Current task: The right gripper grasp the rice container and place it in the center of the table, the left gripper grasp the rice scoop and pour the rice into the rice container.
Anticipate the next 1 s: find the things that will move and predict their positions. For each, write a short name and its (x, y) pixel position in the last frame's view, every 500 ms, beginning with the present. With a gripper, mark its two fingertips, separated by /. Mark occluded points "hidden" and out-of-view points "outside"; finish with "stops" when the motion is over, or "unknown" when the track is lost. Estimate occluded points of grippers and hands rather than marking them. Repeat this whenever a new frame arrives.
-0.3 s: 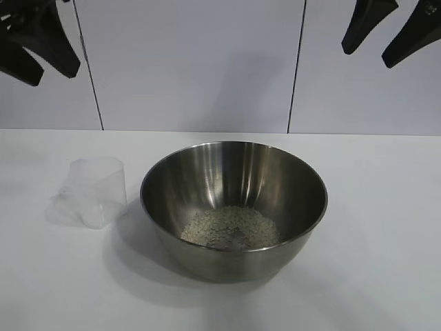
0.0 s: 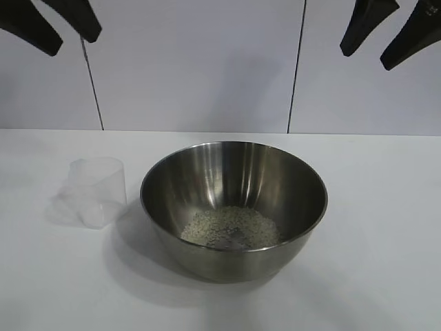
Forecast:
robot's left gripper: (61, 51)/(88, 41) (134, 95)/(167, 77) (140, 80)/(173, 61)

